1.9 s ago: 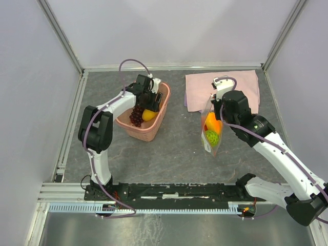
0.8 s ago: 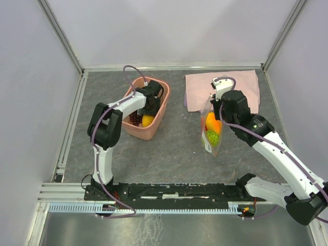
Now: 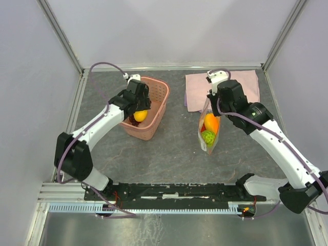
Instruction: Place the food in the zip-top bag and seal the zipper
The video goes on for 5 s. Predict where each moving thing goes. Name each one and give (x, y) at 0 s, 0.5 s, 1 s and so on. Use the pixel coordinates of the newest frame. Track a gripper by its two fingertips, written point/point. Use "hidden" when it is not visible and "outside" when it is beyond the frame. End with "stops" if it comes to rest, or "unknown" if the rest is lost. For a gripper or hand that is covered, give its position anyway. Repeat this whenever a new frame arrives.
yellow mango: (142, 111) (150, 101) (173, 108) (190, 114) (198, 122) (197, 120) (191, 118) (195, 115) stops
clear zip-top bag with orange zipper: (209, 128) (206, 128) (206, 128) (206, 128) (204, 128) (202, 126) (200, 126) (200, 126) (200, 124) stops
bumpy green fruit: (208, 137) (205, 139) (206, 138) (205, 138) (203, 138) (199, 136) (197, 137) (196, 137) (194, 134) stops
orange fruit: (212, 123) (212, 127) (211, 126) (210, 126) (210, 128) stops
robot's left gripper: (135, 106)/(147, 104) (147, 95)/(158, 95) (173, 98)/(182, 103) (197, 106)/(204, 117) (205, 113)/(211, 127) (197, 108)/(206, 119) (191, 110)/(201, 117) (195, 112)/(205, 118) (193, 110)/(205, 114) (189, 110)/(201, 113) (189, 110)/(204, 113)
robot's right gripper: (214, 104)/(214, 104) (210, 105)/(210, 105) (204, 105)/(204, 105) (203, 106)/(203, 106) (204, 106)/(204, 106) (205, 106)/(205, 106) (206, 107)/(206, 107) (205, 108)/(205, 108) (202, 110)/(202, 110) (203, 110)/(203, 110) (203, 113)/(203, 113)

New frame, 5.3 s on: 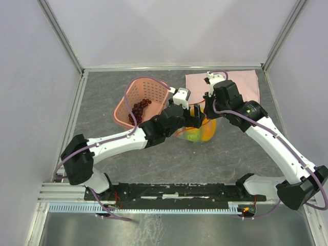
yellow mango: (194, 117) (195, 120) (195, 123) (196, 122) (196, 122) (196, 124) (197, 124) (200, 124) (204, 124) stops
clear zip-top bag with orange zipper: (198, 123) (198, 124) (198, 125) (196, 125) (196, 125) (197, 125) (198, 125) (201, 125) (204, 126) stops
bumpy green fruit: (193, 134) (194, 135) (194, 137) (191, 138) (190, 139) (192, 139) (196, 139) (200, 139) (203, 138) stops
robot's left gripper: (188, 111)/(204, 115) (175, 117)/(191, 121) (182, 132)/(182, 132) (188, 120)/(188, 120) (184, 124)/(184, 124) (172, 118)/(186, 122) (144, 102)/(160, 102) (134, 101)/(150, 102) (133, 105)/(147, 109) (135, 108)/(142, 110) (138, 107)/(142, 108)
robot's right gripper: (205, 111)/(205, 111) (204, 110)/(204, 110) (205, 109)/(205, 109) (212, 107)/(212, 107) (207, 109)/(207, 109) (208, 109)/(208, 109) (207, 107)/(207, 107) (208, 107)/(208, 107) (211, 108)/(211, 108) stops

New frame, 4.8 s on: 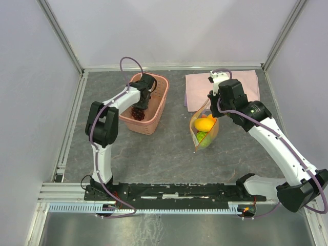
yellow mango: (204, 125) (204, 125) (204, 125) (203, 125) (202, 125) (203, 126) (202, 125) (202, 125) (203, 125) (201, 125) (195, 127)
bunch of dark red grapes: (139, 109) (139, 106) (143, 96) (166, 106) (188, 119) (198, 122) (192, 120) (192, 120) (193, 121) (191, 123) (187, 130)
clear zip-top bag with orange zipper: (204, 127) (204, 127) (204, 127) (204, 127) (203, 128) (203, 128) (199, 126) (199, 125) (199, 125) (197, 126) (192, 130)
bumpy green fruit: (203, 139) (203, 139) (203, 139) (203, 139) (201, 140) (201, 141) (195, 140) (196, 139) (198, 138) (198, 139) (194, 142)
orange fruit: (211, 125) (211, 125) (211, 125) (211, 125) (210, 126) (210, 127) (209, 129) (209, 128) (210, 127) (208, 125) (198, 124)
robot's left gripper: (137, 108)/(141, 109) (137, 103)/(141, 103) (138, 92)/(143, 92) (165, 103)/(169, 104) (186, 115)/(189, 116) (196, 117)/(200, 119) (190, 114)/(194, 115) (192, 114)/(197, 115) (187, 111)/(201, 115) (166, 94)/(181, 99) (171, 98)/(180, 109)
robot's right gripper: (211, 108)/(211, 108) (212, 107)/(212, 107) (211, 108)/(211, 108) (211, 108)/(211, 108) (210, 108)/(210, 108) (208, 109)/(208, 109) (205, 110)/(205, 110) (202, 110)/(202, 110) (203, 109)/(203, 109) (200, 107)/(200, 107) (190, 113)/(190, 113)

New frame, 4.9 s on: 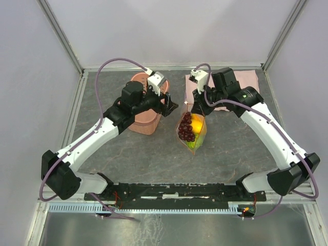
yellow mango: (195, 126) (196, 130) (195, 128) (194, 124) (193, 120) (195, 123) (198, 126) (199, 128) (202, 133) (205, 138) (205, 138)
bunch of dark red grapes: (186, 128) (188, 135) (189, 135) (190, 131) (189, 127) (191, 129) (193, 133) (194, 136) (197, 142) (201, 148) (200, 148)
clear zip-top bag with orange zipper: (192, 129) (193, 133) (193, 132) (192, 129) (191, 125) (195, 127) (199, 129) (201, 130) (204, 135) (208, 141) (208, 141)
bumpy green fruit: (194, 141) (195, 145) (196, 143) (196, 138) (195, 134) (203, 133) (210, 134) (213, 135) (218, 138) (223, 140) (222, 140)
orange fruit: (198, 123) (195, 126) (191, 126) (186, 124) (184, 120) (193, 120) (200, 122) (203, 122) (206, 126) (209, 131) (209, 131)
robot's left gripper: (168, 97)/(178, 106) (180, 107)/(184, 120) (185, 118)/(185, 118) (182, 114)/(182, 114) (181, 109)/(181, 109) (180, 112)/(180, 112) (177, 112)/(180, 118) (181, 120)/(181, 120) (180, 120)/(180, 122) (179, 124)/(181, 131) (183, 128)/(185, 137)
robot's right gripper: (192, 111)/(192, 111) (188, 118)/(188, 118) (188, 119)/(188, 119) (197, 118)/(203, 114) (203, 133)/(209, 131) (210, 125)/(210, 125) (211, 130)/(211, 130) (211, 130)/(211, 130) (213, 129)/(213, 129) (209, 131)/(209, 131) (209, 131)/(209, 131)

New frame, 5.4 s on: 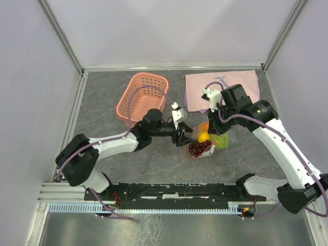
yellow mango: (204, 138) (198, 136) (188, 134) (185, 133) (185, 133) (185, 135) (185, 137) (186, 141) (187, 142) (188, 143) (183, 141)
bunch of dark red grapes: (198, 148) (192, 145) (182, 143) (179, 142) (178, 142) (181, 142) (184, 142) (185, 144) (183, 145) stops
clear zip-top bag with orange zipper: (207, 141) (200, 139) (188, 136) (184, 135) (184, 134) (185, 132) (186, 130) (190, 131) (190, 133) (190, 134) (185, 137)
bumpy green fruit: (221, 140) (213, 140) (199, 137) hidden hidden hidden (199, 129) hidden hidden hidden hidden
orange fruit: (208, 131) (201, 129) (189, 125) (186, 124) (186, 123) (185, 125) (182, 127) (181, 131) (180, 135) (177, 137) (170, 140)
robot's left gripper: (193, 131)/(195, 140) (187, 130)/(187, 130) (176, 123)/(176, 123) (176, 124)/(176, 124) (176, 124)/(176, 124) (175, 123)/(175, 123) (162, 113)/(172, 118) (160, 124)/(168, 132) (168, 124)/(174, 134) (174, 132)/(174, 132) (174, 130)/(174, 130)
robot's right gripper: (208, 132)/(208, 132) (211, 131)/(211, 131) (197, 135)/(202, 129) (179, 158)/(181, 147) (172, 155)/(174, 146) (178, 149)/(178, 149) (187, 144)/(187, 144) (190, 141)/(190, 141) (190, 144)/(190, 144) (190, 144)/(190, 144) (193, 136)/(195, 131)

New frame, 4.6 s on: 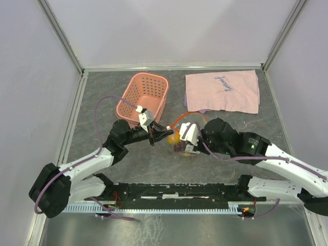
yellow mango: (188, 143) (182, 140) (182, 142) (182, 142) (182, 141) (181, 140) (182, 137) (184, 133) (190, 131) (191, 129) (201, 120)
bunch of dark red grapes: (183, 146) (181, 146) (185, 147) (185, 147) (183, 145) (182, 141) (181, 137) (181, 131) (186, 128) (188, 122) (200, 111)
clear zip-top bag with orange zipper: (190, 134) (183, 138) (188, 138) (189, 138) (188, 137) (188, 138) (186, 134) (186, 130) (192, 127) (194, 123) (199, 117)
bumpy green fruit: hidden hidden (196, 136) (196, 137) (195, 135) (196, 136) (200, 134) (202, 130) (207, 128) (207, 131) (211, 128)
orange fruit: (177, 137) (169, 141) (169, 142) (169, 141) (169, 140) (170, 135) (171, 130) (173, 127) (178, 124) (179, 124) (184, 120)
watermelon slice: hidden hidden hidden hidden hidden hidden (192, 146) (193, 143) (198, 140) (194, 138) (198, 134)
robot's left gripper: (173, 132)/(173, 132) (175, 130)/(175, 130) (177, 134)/(177, 134) (177, 134)/(177, 134) (176, 132)/(176, 132) (172, 124)/(172, 124) (166, 117)/(166, 117) (164, 111)/(164, 111) (171, 109)/(171, 109) (174, 103)/(177, 104) (157, 103)/(166, 104)
robot's right gripper: (192, 142)/(192, 142) (190, 135)/(192, 128) (174, 130)/(173, 121) (172, 133)/(171, 126) (172, 129)/(172, 128) (185, 128)/(185, 127) (199, 127)/(199, 127) (213, 127)/(213, 127) (225, 127)/(225, 127) (224, 124)/(225, 124) (222, 122)/(231, 118)

